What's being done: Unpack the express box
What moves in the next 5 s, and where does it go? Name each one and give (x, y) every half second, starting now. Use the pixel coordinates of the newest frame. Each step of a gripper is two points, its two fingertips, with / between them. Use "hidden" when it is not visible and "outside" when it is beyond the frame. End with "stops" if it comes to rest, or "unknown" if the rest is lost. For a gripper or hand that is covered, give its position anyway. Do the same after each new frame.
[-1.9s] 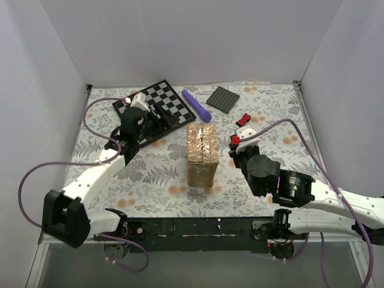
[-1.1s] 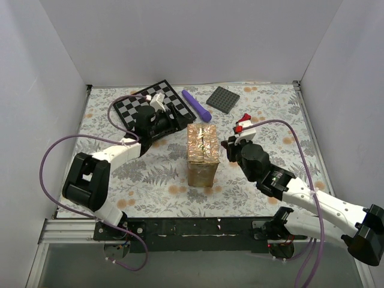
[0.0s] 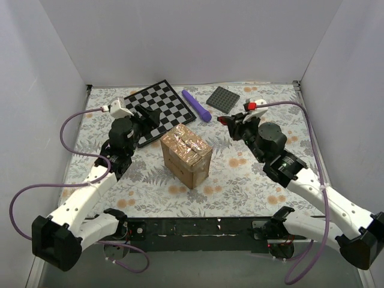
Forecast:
taped cardboard box: (187, 156) (187, 159) (188, 162) (188, 164) (188, 165) (188, 165) (191, 167) (191, 169) (189, 166) (185, 157) (185, 157)
red utility knife: (227, 121) hidden hidden hidden hidden (235, 151) (236, 151) (237, 150) (236, 149) (232, 144) (228, 141)
robot's left gripper: (145, 118)/(158, 111) (156, 132)/(168, 126) (162, 140)/(171, 136) (145, 135)/(159, 125) (164, 128)/(176, 124) (170, 138)/(179, 137) (173, 143)/(178, 143) (176, 145)/(178, 145) (173, 144)/(174, 143) (164, 138)/(165, 137) (165, 137)/(166, 136)
robot's right gripper: (227, 117)/(231, 116) (220, 164)/(223, 162) (215, 164)/(218, 162) (221, 155)/(224, 154) (236, 148)/(240, 147) (236, 146)/(239, 145) (236, 146)/(240, 145) (237, 146)/(240, 145) (239, 144)/(243, 143) (235, 141)/(238, 141) (229, 135)/(232, 136)

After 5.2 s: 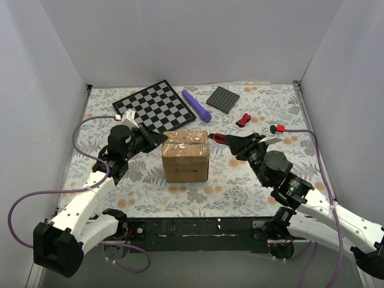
taped cardboard box: (185, 157) (184, 157) (180, 158) (175, 160) (171, 160) stops
red utility knife: (226, 140) (225, 141) (222, 143) (217, 146) (213, 148) (214, 153) (213, 153) (211, 144) (209, 134) (210, 138) (211, 140)
robot's left gripper: (165, 136)/(166, 136) (165, 136)/(166, 136) (160, 136)/(161, 135) (156, 135)/(157, 134) (153, 135)/(153, 134) (153, 134)/(153, 133) (144, 137)/(152, 127) (136, 130)/(148, 120) (154, 133)/(168, 130) (152, 139)/(168, 145) (143, 136)/(162, 132)
robot's right gripper: (228, 135)/(231, 136) (226, 136)/(229, 136) (224, 139)/(226, 139) (218, 141)/(220, 143) (213, 143)/(215, 144) (214, 146)/(217, 147) (215, 150)/(217, 151) (210, 138)/(213, 138) (207, 128)/(210, 128) (209, 135)/(212, 133) (208, 135)/(211, 134)

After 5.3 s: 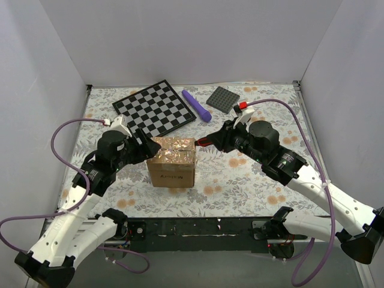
taped cardboard box: (172, 162) (173, 162) (176, 161) (181, 155) (183, 152) (185, 151) stops
red utility knife: (211, 140) (212, 140) (213, 138) (223, 137) (228, 141) (228, 139) (228, 136) (229, 136) (228, 138) (227, 140) (226, 143)
robot's left gripper: (146, 150)/(160, 145) (153, 155)/(156, 154) (156, 153)/(158, 153) (160, 149)/(161, 148) (161, 145)/(162, 144) (164, 143)/(165, 142) stops
robot's right gripper: (209, 135)/(211, 134) (209, 135)/(212, 134) (211, 133)/(214, 132) (228, 129)/(231, 129) (230, 136)/(233, 136) (234, 132)/(236, 133) (232, 131)/(234, 132) (234, 133)/(236, 134) (232, 133)/(234, 134) (231, 136)/(233, 137) (226, 138)/(228, 139)

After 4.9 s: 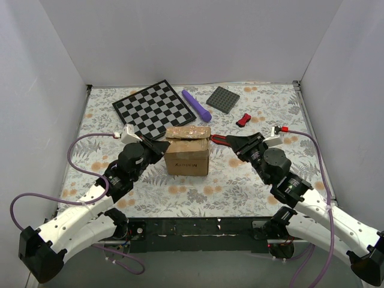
red utility knife: (227, 141) (230, 143) (244, 134) (241, 138) (242, 140) (220, 130) (209, 134) (205, 136) (150, 102) (135, 142) (143, 157)
robot's left gripper: (166, 143)/(168, 142) (166, 142)/(167, 141) (157, 142)/(168, 133) (140, 140)/(151, 130) (152, 137)/(163, 132) (200, 134)/(205, 135) (207, 130)/(210, 132) (203, 130)/(203, 131) (141, 100)/(143, 98) (127, 147)/(128, 144) (134, 162)/(142, 149)
robot's right gripper: (228, 137)/(229, 138) (224, 143)/(227, 143) (250, 126)/(253, 126) (241, 134)/(245, 134) (248, 130)/(252, 131) (224, 126)/(226, 125) (216, 130)/(217, 129) (214, 130)/(216, 129) (229, 121)/(241, 121) (233, 132)/(248, 131) (229, 139)/(245, 137)

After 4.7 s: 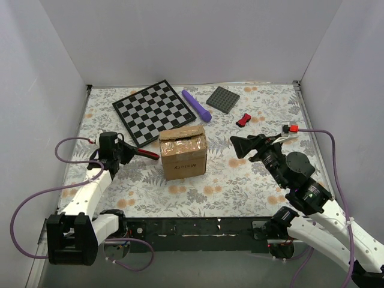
taped cardboard box: (183, 152) (183, 152) (183, 152) (183, 152) (183, 153) (186, 155) (190, 157) (190, 157) (193, 158) stops
red utility knife: (142, 152) (143, 160) (145, 165) stops
robot's left gripper: (134, 151)/(136, 148) (126, 163)/(136, 146) (142, 134)/(143, 132) (153, 164)/(154, 163) (171, 174)/(172, 174) (171, 162)/(173, 161) (167, 156)/(172, 152) (151, 153)/(159, 144) (141, 153)/(151, 136) (144, 150)/(154, 134) (160, 129)/(169, 116)
robot's right gripper: (232, 136)/(248, 135) (228, 138)/(245, 137) (231, 117)/(237, 117) (205, 109)/(206, 109) (200, 133)/(201, 132) (202, 149)/(203, 149) (208, 134)/(223, 129) (183, 131)/(203, 122) (196, 139)/(210, 131) (207, 137)/(207, 136) (201, 135)/(201, 135)

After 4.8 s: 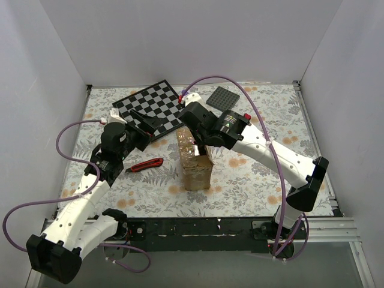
robot's left gripper: (153, 134)/(163, 119) (156, 132)/(169, 119) (163, 131)/(178, 120) (181, 145)/(202, 143) (179, 147)/(204, 149) (181, 149)/(194, 150) (179, 146)/(192, 147) (171, 144)/(184, 142) (175, 147)/(186, 144) (176, 144)/(187, 142) (175, 142)/(186, 143)
robot's right gripper: (203, 134)/(203, 134) (205, 138)/(205, 138) (211, 140)/(211, 140) (215, 139)/(215, 139) (215, 138)/(215, 138) (216, 138)/(216, 138) (216, 138)/(216, 138) (214, 135)/(214, 135) (216, 139)/(216, 139) (218, 140)/(218, 140) (213, 138)/(226, 137)

